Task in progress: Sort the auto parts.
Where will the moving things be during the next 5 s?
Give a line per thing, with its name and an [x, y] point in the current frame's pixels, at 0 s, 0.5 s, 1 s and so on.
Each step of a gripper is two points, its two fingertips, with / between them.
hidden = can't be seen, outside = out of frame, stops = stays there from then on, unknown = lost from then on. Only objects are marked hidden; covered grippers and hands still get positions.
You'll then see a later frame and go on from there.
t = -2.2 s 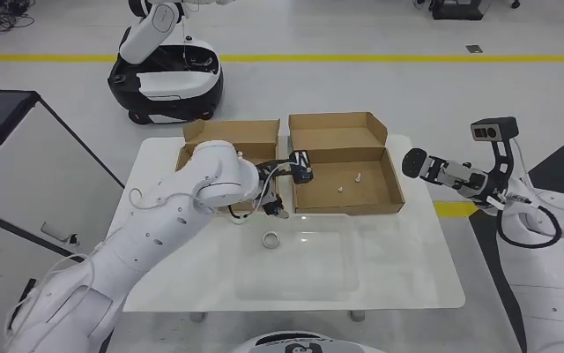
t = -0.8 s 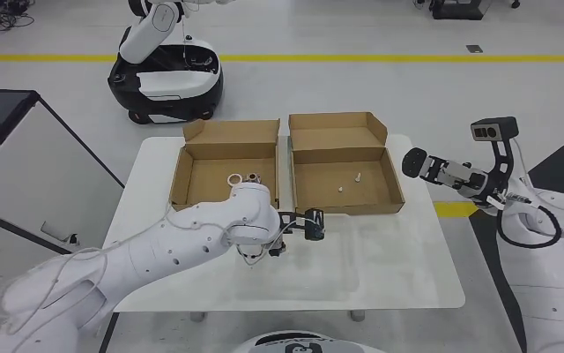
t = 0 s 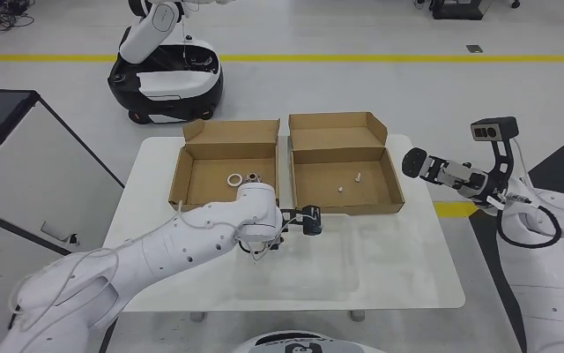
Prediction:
silver metal ring: hidden hidden hidden hidden [274, 254] [274, 257] [273, 257] [273, 258] [273, 257] [273, 256] [293, 238]
robot's left gripper: [278, 228]/[278, 243] [273, 233]/[274, 243] [272, 233]/[272, 245] [271, 230]/[272, 252] [274, 238]/[273, 263] [272, 238]/[271, 262] [272, 240]/[272, 262] [271, 243]/[271, 262] [274, 239]/[274, 257] [272, 248]/[272, 249] [291, 230]/[291, 231]

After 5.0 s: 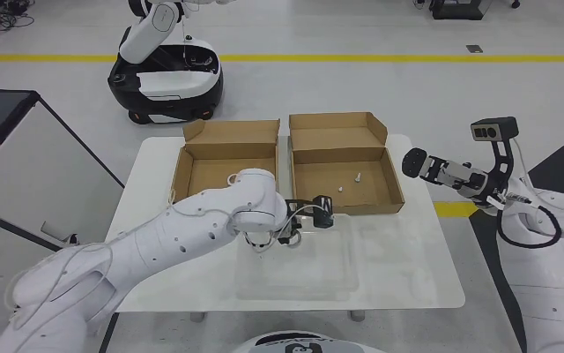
silver metal ring: [293, 238] [292, 217] [296, 199] [283, 174] [251, 146] [239, 177] [241, 173] [237, 172] [217, 166] [227, 170] [226, 169]
robot's left gripper: [291, 230]/[291, 231] [290, 209]/[291, 210] [297, 190]/[297, 190] [290, 164]/[289, 165] [259, 131]/[258, 132] [247, 157]/[247, 159] [246, 156]/[246, 158] [246, 156]/[246, 158] [206, 138]/[205, 139] [249, 158]/[249, 160] [225, 147]/[225, 149]

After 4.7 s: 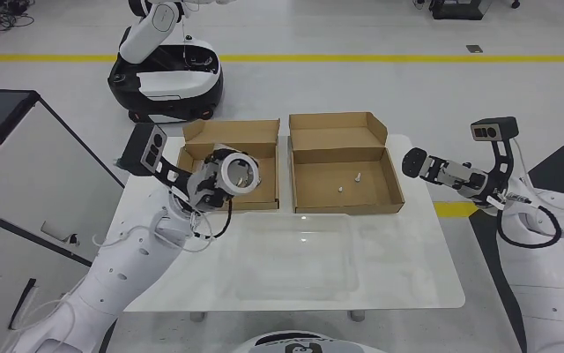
silver metal ring: [239, 174] [218, 166] [244, 122] [287, 122] [290, 122] [264, 137] [233, 156] [210, 173] [213, 179] [215, 182] [216, 184]
robot's left gripper: [245, 156]/[245, 158] [225, 147]/[225, 149] [235, 106]/[235, 108] [291, 111]/[291, 112] [294, 111]/[294, 111] [257, 128]/[257, 129] [221, 150]/[221, 151] [205, 172]/[205, 173] [214, 178]/[214, 178] [209, 176]/[209, 176] [211, 180]/[211, 180]

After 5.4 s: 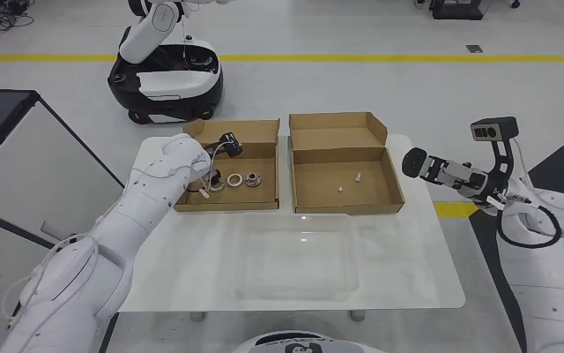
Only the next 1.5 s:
robot's left gripper: [204, 156]/[221, 186] [214, 136]/[241, 176] [245, 138]/[272, 184] [226, 142]/[244, 195]

